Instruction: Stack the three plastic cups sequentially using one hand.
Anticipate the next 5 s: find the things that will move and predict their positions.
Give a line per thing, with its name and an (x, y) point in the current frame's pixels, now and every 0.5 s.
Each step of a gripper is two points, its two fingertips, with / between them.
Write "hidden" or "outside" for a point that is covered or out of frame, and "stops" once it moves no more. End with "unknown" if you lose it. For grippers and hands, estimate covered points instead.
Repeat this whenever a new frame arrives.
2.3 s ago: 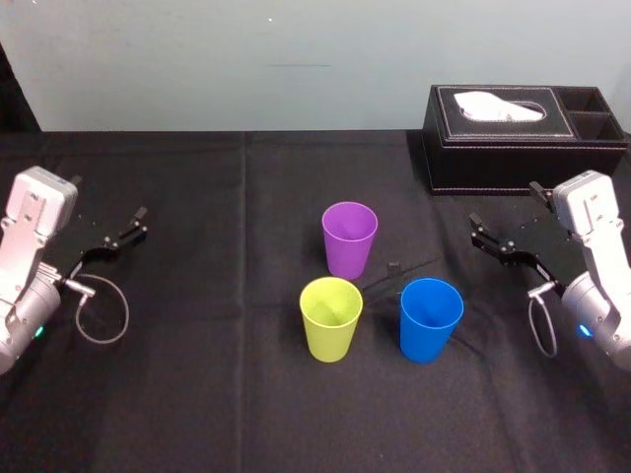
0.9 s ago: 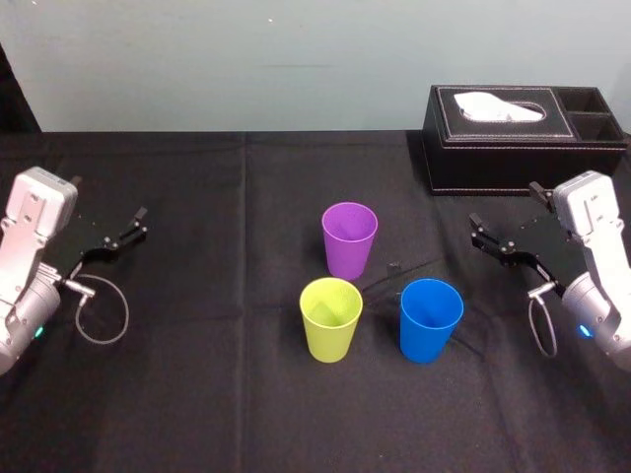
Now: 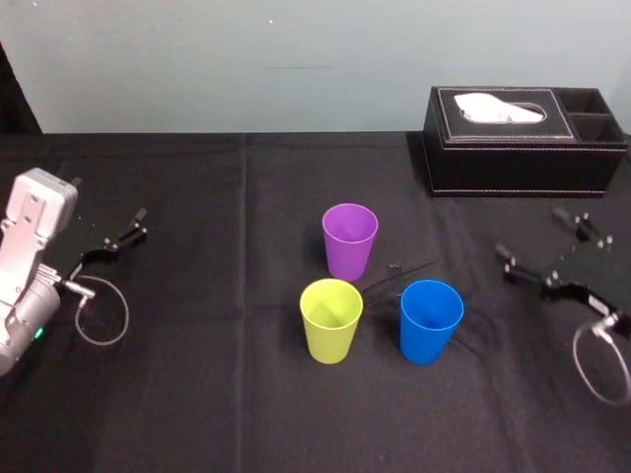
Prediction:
blue plastic cup: (430, 319) (430, 319) (430, 319) (423, 317) (422, 315) (429, 315) (429, 315) (429, 315) (428, 316) (430, 276) (413, 209)
robot's right gripper: (498, 251)/(549, 219) (478, 343)/(512, 298) (448, 361)/(479, 315) (418, 362)/(447, 317) (409, 355)/(438, 310) (416, 345)/(447, 301) (409, 338)/(441, 296) (405, 336)/(437, 294) (408, 330)/(433, 299) (409, 287)/(434, 257) (394, 218)/(420, 191)

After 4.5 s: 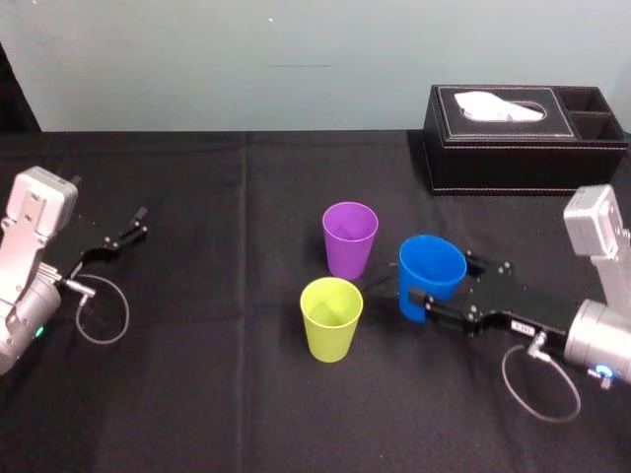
blue plastic cup: (430, 276) (413, 209) (388, 176) (367, 165) (356, 174) (354, 183) (353, 192) (351, 217) (350, 232) stops
robot's right gripper: (409, 287)/(434, 257) (394, 218)/(420, 191) (367, 174)/(394, 149) (345, 174)/(370, 149) (338, 189)/(362, 164) (334, 199)/(358, 173) (334, 207)/(358, 182) (331, 211)/(363, 177) (331, 211)/(364, 176) (357, 190)/(393, 154) (401, 269)/(431, 224)

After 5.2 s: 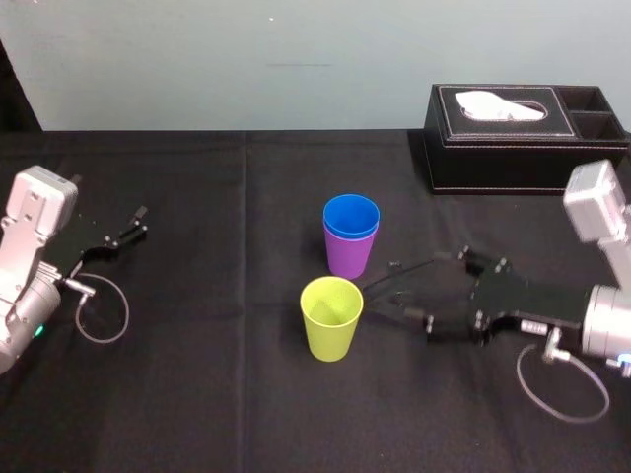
lime green plastic cup: (331, 317) (331, 317) (331, 317) (331, 317) (331, 317) (331, 317) (331, 317) (333, 296) (337, 259) (344, 218) (355, 169)
robot's right gripper: (404, 318)/(431, 268) (381, 363)/(403, 308) (351, 366)/(374, 315) (334, 357)/(360, 308) (318, 348)/(344, 300) (313, 345)/(339, 297) (314, 343)/(338, 299) (316, 338)/(336, 303) (318, 316)/(338, 281) (329, 204)/(351, 172) (343, 157)/(366, 131)

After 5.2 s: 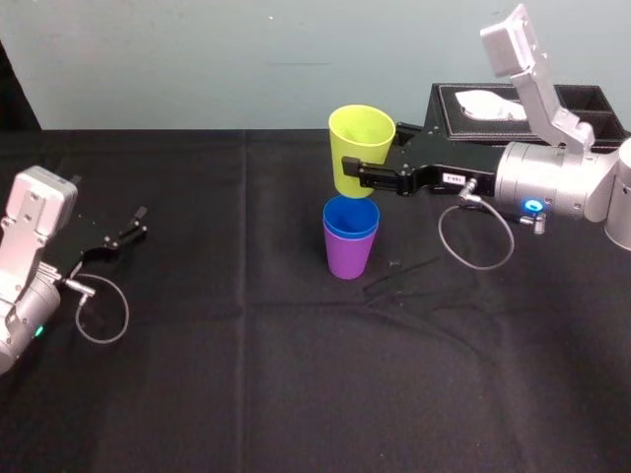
lime green plastic cup: (360, 149) (357, 163) (356, 176) (353, 187) (350, 197) (350, 209) (350, 226) stops
robot's right gripper: (343, 164)/(367, 138) (340, 178)/(364, 153) (339, 191)/(362, 165) (338, 200)/(361, 175) (335, 213)/(356, 187) (333, 216)/(359, 185) (332, 215)/(362, 179) (366, 184)/(405, 153) (413, 207)/(463, 186) (423, 231)/(475, 212) (423, 230)/(474, 211)

